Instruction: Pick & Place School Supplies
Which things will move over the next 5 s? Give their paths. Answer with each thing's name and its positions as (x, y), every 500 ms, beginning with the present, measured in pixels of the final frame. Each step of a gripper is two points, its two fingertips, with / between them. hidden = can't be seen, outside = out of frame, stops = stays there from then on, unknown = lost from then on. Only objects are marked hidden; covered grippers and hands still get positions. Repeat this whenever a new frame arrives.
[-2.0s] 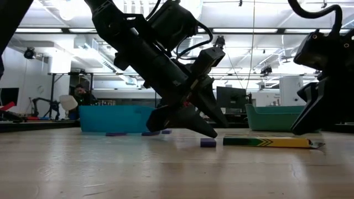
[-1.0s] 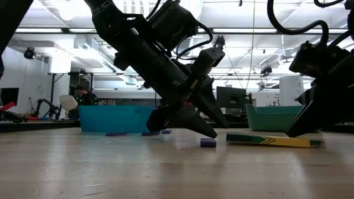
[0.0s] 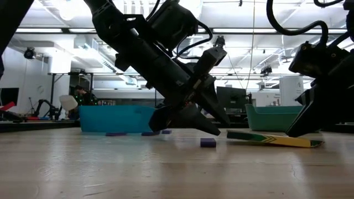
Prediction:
yellow and green crayon box: (271, 139) (272, 139) (270, 140) (259, 141) (240, 139) (206, 136) stops
purple eraser: (208, 143) (208, 143) (208, 143) (208, 143) (203, 143) (194, 143) stops
robot's left gripper: (218, 133)/(228, 124) (218, 132)/(229, 123) (217, 134)/(227, 125) (206, 141)/(217, 133) (198, 129)/(206, 125) (186, 105)/(193, 103) (161, 127)/(170, 125) (157, 137)/(166, 133) (163, 114)/(171, 107) (155, 99)/(160, 86) (164, 117)/(171, 104)
robot's right gripper: (294, 142)/(293, 142) (295, 143)/(293, 143) (294, 143)/(293, 142) (277, 137)/(276, 137) (261, 135)/(261, 135) (238, 149)/(239, 149) (238, 146)/(238, 146) (238, 146)/(238, 146) (238, 146)/(238, 146) (237, 145)/(237, 145) (235, 144)/(235, 144)

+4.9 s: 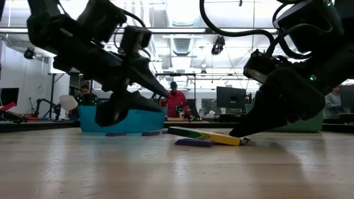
yellow and green crayon box: (206, 136) (206, 136) (206, 136) (207, 135) (207, 135) (207, 135) (207, 135) (207, 134) (209, 134) (213, 121) (193, 97)
robot's left gripper: (162, 109)/(168, 96) (166, 135)/(174, 123) (173, 132)/(181, 119) (176, 141)/(184, 129) (179, 140)/(187, 129) (179, 140)/(187, 129) (179, 140)/(186, 130) (181, 137)/(183, 134) (182, 136)/(184, 132) (189, 120)/(192, 116) (196, 74)/(198, 69)
robot's right gripper: (235, 144)/(235, 144) (235, 145)/(235, 144) (234, 144)/(235, 144) (234, 144)/(234, 144) (234, 144)/(234, 144) (234, 144)/(234, 144) (234, 144)/(234, 143) (234, 144)/(234, 143) (239, 115)/(238, 115) (258, 121)/(258, 121) (262, 125)/(262, 125)

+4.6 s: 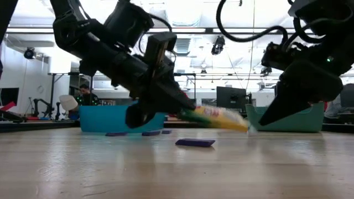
yellow and green crayon box: (215, 118) (188, 92) (162, 65) (139, 73) (121, 98) (121, 106) (124, 105) (127, 104) stops
robot's left gripper: (192, 112)/(194, 108) (194, 65)/(195, 60) (154, 48)/(156, 47) (129, 67)/(131, 67) (112, 93)/(115, 93) (113, 101)/(116, 101) (114, 100)/(117, 101) (116, 95)/(122, 97) (114, 96)/(124, 98) (120, 99)/(131, 99) (124, 93)/(133, 94)

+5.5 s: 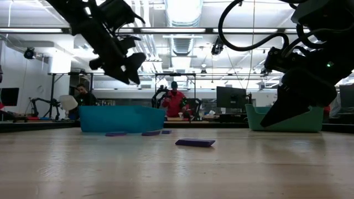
robot's left gripper: (128, 80)/(138, 81) (138, 85)/(147, 83) (151, 65)/(154, 62) (154, 15)/(150, 11) (126, 4)/outside (122, 9)/(111, 7) (121, 10)/(111, 8) (121, 10)/(111, 8) (121, 10)/(111, 8) (121, 11)/(110, 10) (121, 12)/(110, 11)
robot's right gripper: (262, 125)/(262, 124) (259, 123)/(259, 122) (257, 121)/(258, 121) (243, 104)/(244, 105) (241, 59)/(240, 59) (230, 56)/(228, 57) (222, 39)/(221, 41) (221, 50)/(221, 52) (216, 42)/(217, 44) (197, 86)/(200, 86) (188, 124)/(193, 122)

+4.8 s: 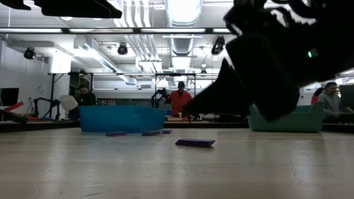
purple eraser: (195, 143) (196, 141) (196, 138) (196, 138) (220, 89) hidden hidden hidden hidden hidden hidden
robot's right gripper: (186, 106)/(192, 105) (191, 141)/(197, 138) (192, 141)/(196, 140) (194, 141)/(194, 141) (212, 97)/(212, 97) (333, 32)/(332, 34) outside outside outside outside outside

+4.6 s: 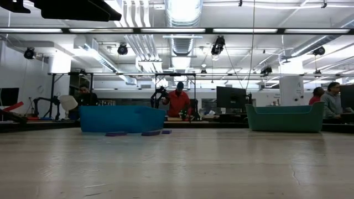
robot's left gripper: (120, 14)/(109, 13) (120, 14)/(109, 13) (120, 14)/(109, 13) (120, 14)/(109, 13) (120, 14)/(109, 13) (120, 14)/(109, 13) (120, 14)/(109, 13) (116, 24)/(108, 9) (118, 61)/(122, 57) (96, 91)/(105, 87) (106, 107)/(115, 106)
robot's right gripper: outside outside outside outside (265, 41)/(269, 44) (236, 41)/(241, 43) (237, 44)/(241, 46) stops

